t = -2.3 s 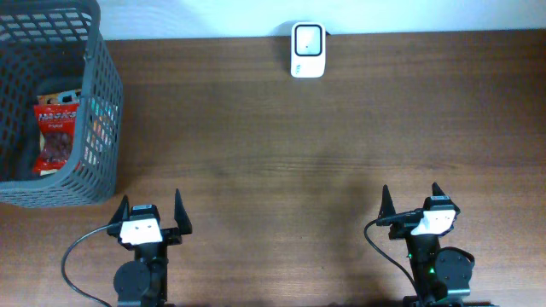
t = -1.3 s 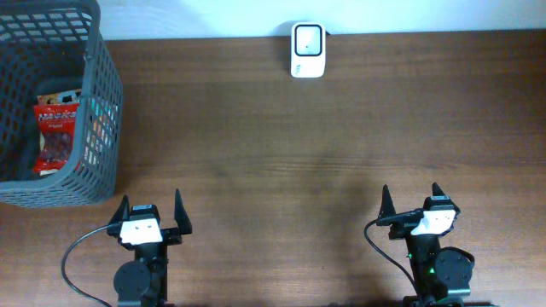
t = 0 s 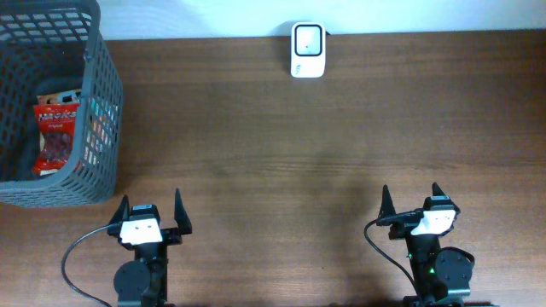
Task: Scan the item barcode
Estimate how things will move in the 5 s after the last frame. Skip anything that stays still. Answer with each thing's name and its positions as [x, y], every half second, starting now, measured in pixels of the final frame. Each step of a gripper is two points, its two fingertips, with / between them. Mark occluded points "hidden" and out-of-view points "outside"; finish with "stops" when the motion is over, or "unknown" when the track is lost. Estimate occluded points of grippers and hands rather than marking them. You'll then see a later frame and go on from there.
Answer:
robot's left gripper: [127, 198]/[174, 191] [127, 198]/[174, 191] [127, 198]/[174, 191] [127, 198]/[174, 191] [127, 198]/[174, 191] [127, 198]/[174, 191] [152, 189]/[198, 194] [166, 181]/[216, 205] [144, 169]/[198, 187] [172, 149]/[218, 176] [154, 146]/[202, 160]

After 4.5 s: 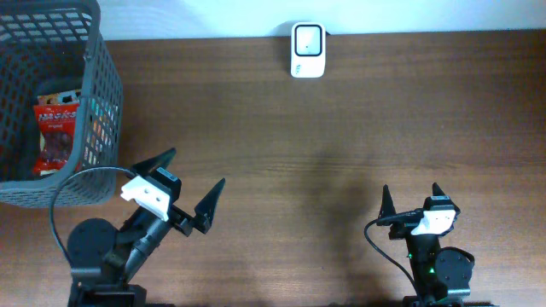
red candy packet: [56, 138] [56, 138] [56, 138] [56, 138] [56, 138] [56, 138] [56, 138] [56, 138] [57, 135] [36, 90] [99, 84]
robot's left gripper: [172, 149]/[218, 176] [154, 146]/[202, 160] [120, 130]/[173, 129] [13, 90]/[73, 70] outside/[16, 85] [11, 131]/[50, 106] [19, 138]/[59, 123] [43, 150]/[84, 137] [59, 156]/[73, 152] [36, 115]/[40, 114] [30, 20]/[33, 18]

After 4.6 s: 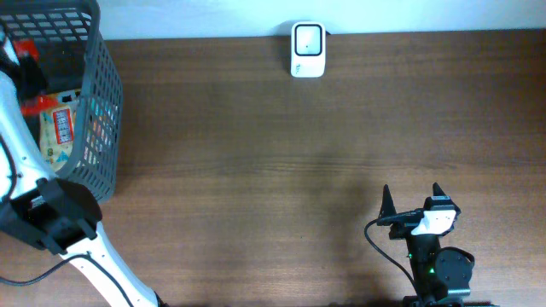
red candy packet: [31, 78] [116, 85] [202, 91] [249, 107] [269, 129] [273, 134] stops
yellow wipes pack: [63, 133] [63, 133] [63, 133] [63, 133] [63, 133] [63, 133] [63, 133] [63, 133] [63, 133] [63, 132] [54, 114]
robot's left gripper: [30, 92]/[33, 90] [56, 17]/[58, 16] [205, 72]/[207, 72] [240, 132]/[258, 133] [171, 52]/[197, 51] outside/[17, 67] [27, 140]/[57, 119] [47, 145]/[78, 131] [45, 131]/[79, 123] [46, 126]/[83, 123] [75, 141]/[85, 140]

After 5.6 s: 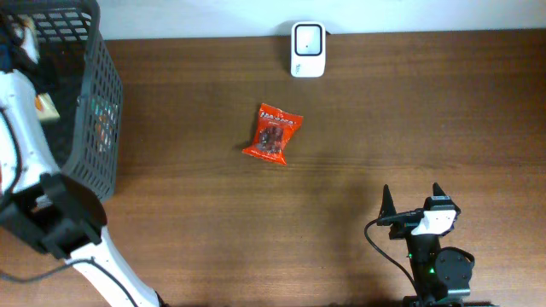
yellow wipes pack: [36, 78] [111, 91] [186, 103] [233, 120] [235, 133] stops
robot's left gripper: [37, 86]/[37, 86] [64, 41]/[64, 41] [224, 95]/[224, 95] [213, 120]/[248, 124] [164, 50]/[212, 55] [43, 62]/[100, 50] outside/[32, 72] [28, 119]/[58, 99] [54, 141]/[80, 123] [82, 146]/[107, 130] [102, 150]/[110, 145]

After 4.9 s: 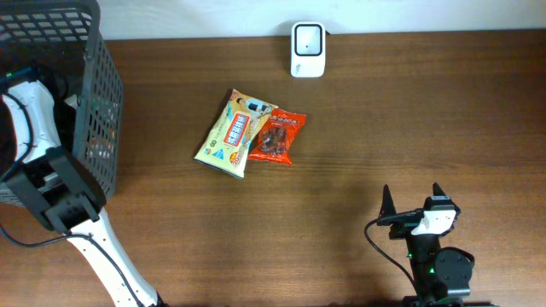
small orange tissue pack: [99, 140] [73, 106] [52, 58] [171, 76] [207, 103] [214, 127] [220, 146] stops
robot's left gripper: [95, 153]/[113, 143] [79, 123]/[84, 120] [40, 62]/[46, 59] [172, 74]/[184, 72] [231, 131]/[250, 133] [125, 58]/[163, 55] outside/[26, 66] [30, 106]/[63, 79] [62, 114]/[96, 92] [78, 122]/[108, 105] [96, 113]/[96, 113]

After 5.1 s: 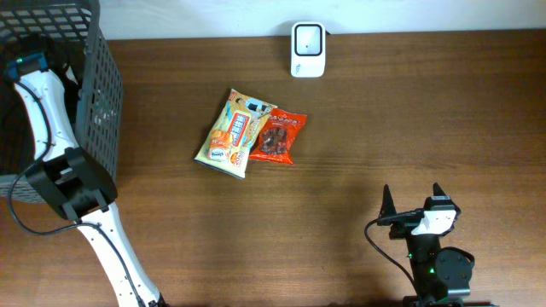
robot's left gripper: [97, 116]/[97, 116] [69, 135]/[101, 113] [80, 129]/[102, 113] [85, 129]/[100, 119] [67, 117]/[87, 103] [71, 128]/[98, 109] [78, 131]/[99, 117] [65, 122]/[88, 106] [58, 101]/[75, 89] [60, 101]/[60, 101] [59, 137]/[59, 137]

